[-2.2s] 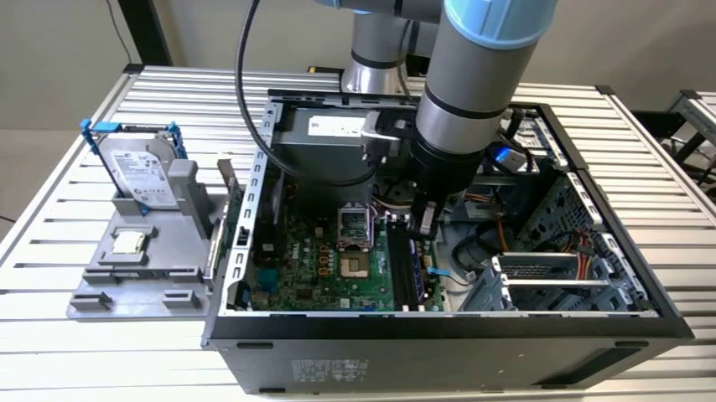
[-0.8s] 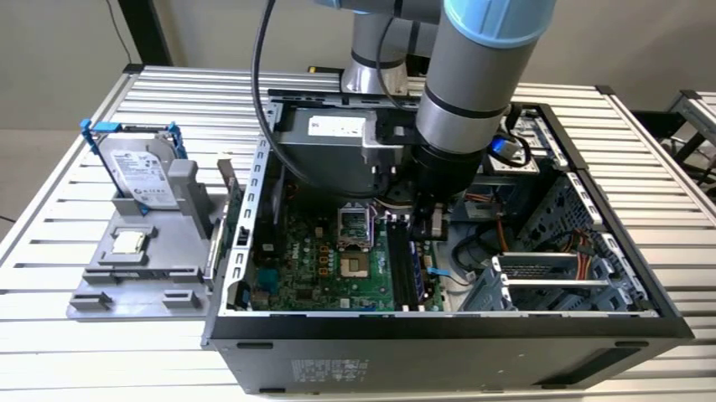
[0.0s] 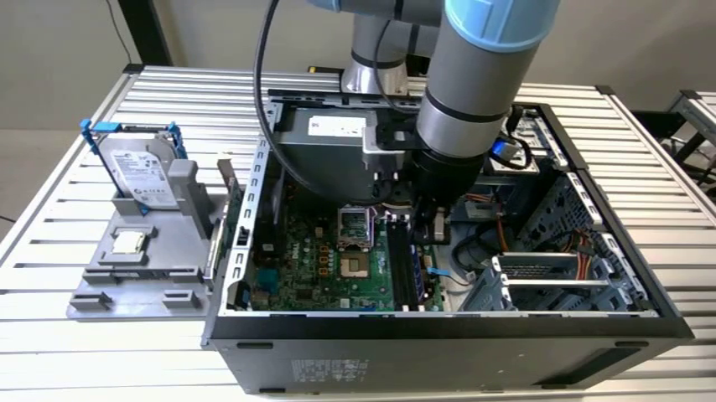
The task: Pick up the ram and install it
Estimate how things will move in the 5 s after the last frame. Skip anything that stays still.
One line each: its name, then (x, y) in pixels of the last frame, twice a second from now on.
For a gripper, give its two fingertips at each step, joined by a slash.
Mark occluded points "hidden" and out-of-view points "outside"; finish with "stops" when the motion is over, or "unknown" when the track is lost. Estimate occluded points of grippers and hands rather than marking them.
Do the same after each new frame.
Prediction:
gripper: (416, 242)/(416, 242) (416, 245)/(416, 245) (415, 248)/(415, 248) (415, 249)/(415, 249) (415, 253)/(415, 253) (415, 256)/(415, 256) (417, 250)/(417, 250) (420, 241)/(420, 241) (424, 230)/(424, 230) (428, 219)/(428, 219) (430, 213)/(430, 213)

